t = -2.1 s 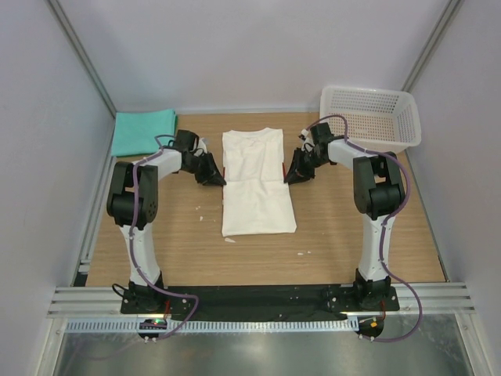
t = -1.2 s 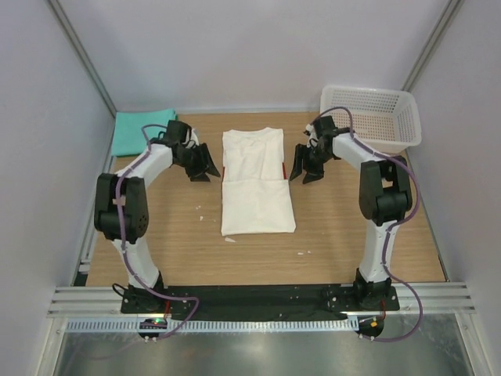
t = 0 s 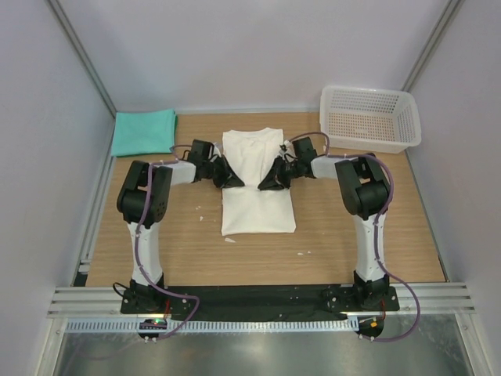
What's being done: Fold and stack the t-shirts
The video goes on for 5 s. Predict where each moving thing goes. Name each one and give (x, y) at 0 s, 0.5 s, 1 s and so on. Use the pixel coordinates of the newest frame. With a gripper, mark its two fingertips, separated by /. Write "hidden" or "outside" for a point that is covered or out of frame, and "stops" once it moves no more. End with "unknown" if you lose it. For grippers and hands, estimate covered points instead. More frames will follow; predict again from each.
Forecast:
robot's left gripper: (243, 185)/(243, 185) (232, 177)/(236, 175) (243, 229)/(244, 228) (237, 234)/(239, 232) (220, 232)/(228, 227) (218, 246)/(223, 236) (220, 240)/(223, 232) (224, 229)/(224, 229) (221, 233)/(221, 233) (226, 231)/(226, 231) (227, 229)/(227, 229)
robot's right gripper: (260, 188)/(262, 189) (278, 184)/(284, 186) (268, 231)/(269, 232) (288, 235)/(289, 235) (294, 232)/(302, 238) (293, 231)/(299, 237) (290, 232)/(299, 240) (285, 232)/(293, 242) (282, 230)/(287, 241) (286, 228)/(289, 240) (291, 227)/(292, 237)

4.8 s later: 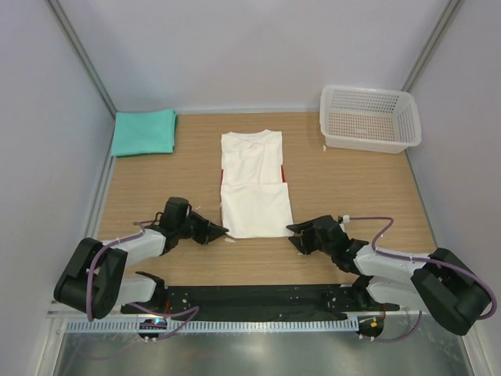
white t-shirt with red Coca-Cola print: (254, 186) (254, 186) (253, 190) (250, 197) (247, 214) (247, 231) (246, 233) (244, 212) (246, 189) (249, 175) (250, 176)
robot's left gripper: (227, 230)/(227, 230) (227, 230)/(227, 230) (223, 235)/(223, 235) (218, 241)/(218, 241) (211, 258)/(211, 258) (207, 278)/(207, 278) (204, 276)/(204, 276) (209, 219)/(209, 219) (219, 159)/(219, 159) (235, 139)/(235, 139) (215, 177)/(215, 177)
robot's right gripper: (289, 227)/(291, 237) (288, 226)/(290, 234) (291, 235)/(291, 235) (288, 240)/(288, 240) (286, 259)/(286, 259) (286, 282)/(286, 282) (283, 287)/(283, 287) (276, 227)/(276, 227) (278, 182)/(278, 182) (282, 175)/(282, 175) (279, 187)/(279, 187)

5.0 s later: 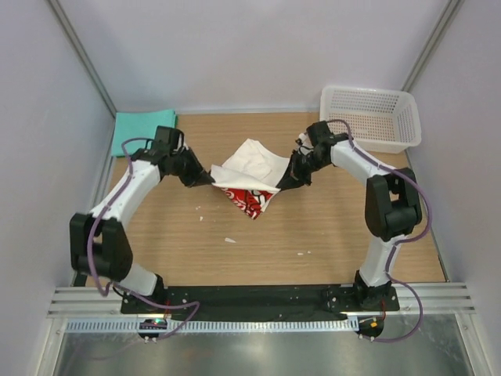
white t-shirt with red Coca-Cola print: (250, 176) (235, 212) (233, 231) (234, 236) (232, 224) (226, 208) (226, 208) (235, 227) (244, 241) (239, 231) (229, 214)
robot's left gripper: (213, 181)/(213, 181) (194, 245)/(194, 245) (193, 263)/(193, 263) (193, 241)/(193, 241) (195, 211)/(195, 211) (183, 195)/(183, 195) (191, 200)/(191, 200) (196, 253)/(196, 253) (195, 260)/(195, 260) (200, 213)/(200, 213) (191, 191)/(201, 184)
robot's right gripper: (277, 190)/(277, 190) (278, 248)/(278, 248) (286, 272)/(286, 272) (281, 235)/(281, 235) (269, 196)/(269, 196) (253, 175)/(253, 175) (266, 190)/(266, 191) (292, 260)/(292, 260) (292, 274)/(292, 274) (278, 204)/(279, 205) (279, 167)/(288, 173)

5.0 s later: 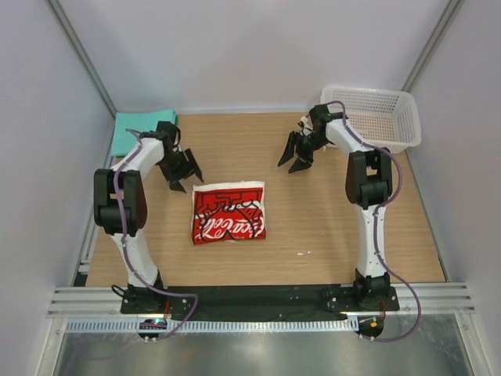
robot's left gripper: (187, 191)/(203, 180) (195, 186)/(206, 179) (216, 192)/(217, 191) (208, 191)/(217, 184) (212, 215)/(214, 214) (203, 217)/(208, 212) (211, 233)/(212, 231) (216, 219)/(218, 216) (211, 230)/(213, 228) (211, 198)/(212, 196) (208, 194)/(208, 193)
robot's right gripper: (278, 166)/(288, 172) (259, 204)/(263, 205) (244, 208)/(244, 208) (258, 208)/(259, 209) (225, 216)/(226, 216) (250, 227)/(251, 228) (238, 233)/(239, 234) (251, 230)/(252, 230) (257, 229)/(258, 230) (248, 194)/(249, 195) (250, 180)/(250, 181)

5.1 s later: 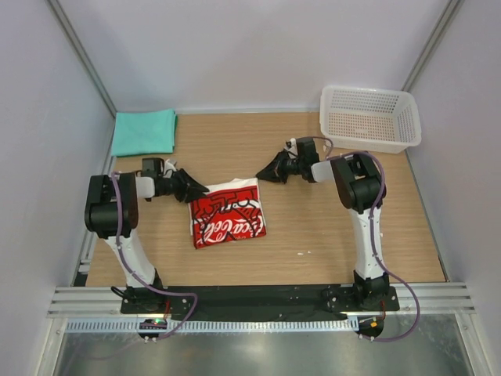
white t-shirt with red Coca-Cola print: (227, 213) (227, 213) (226, 213) (228, 212) (228, 212) (228, 212) (228, 212) (229, 208) (231, 203) stops
robot's left gripper: (206, 195)/(208, 190) (203, 202)/(204, 200) (200, 228)/(201, 227) (200, 217)/(201, 215) (172, 193)/(182, 183) (165, 201)/(178, 185) (163, 210)/(175, 192) (166, 221)/(178, 198) (188, 214)/(194, 192) (198, 210)/(202, 188) (201, 203)/(205, 183)
robot's right gripper: (257, 176)/(257, 178) (248, 183)/(252, 185) (254, 225)/(255, 226) (270, 215)/(274, 217) (228, 218)/(245, 204) (217, 258)/(219, 233) (213, 247)/(212, 233) (214, 232)/(214, 232) (218, 218)/(218, 217) (220, 213)/(220, 212) (220, 208)/(220, 208)

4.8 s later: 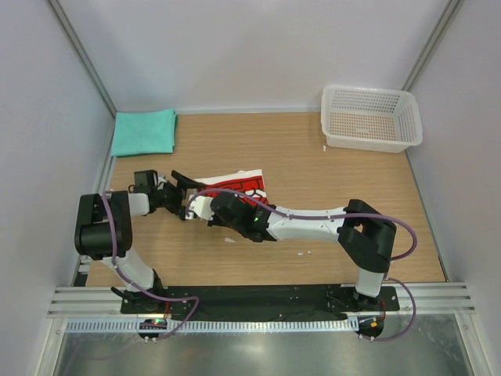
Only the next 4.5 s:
white t-shirt with red Coca-Cola print: (230, 199) (229, 199) (215, 188) (190, 145) (176, 131) (166, 126) (162, 117) (161, 111) (159, 109) (156, 113)
robot's left gripper: (201, 209)/(205, 186) (204, 193)/(206, 184) (201, 164)/(201, 164) (183, 114)/(183, 114) (171, 103)/(171, 103) (159, 99)/(159, 99) (156, 91)/(157, 91) (153, 82)/(153, 82) (150, 80)/(150, 80) (146, 85)/(146, 85)
robot's right gripper: (220, 208)/(220, 207) (218, 208)/(219, 207) (238, 202)/(254, 183) (274, 212)/(296, 197) (278, 214)/(300, 199) stops

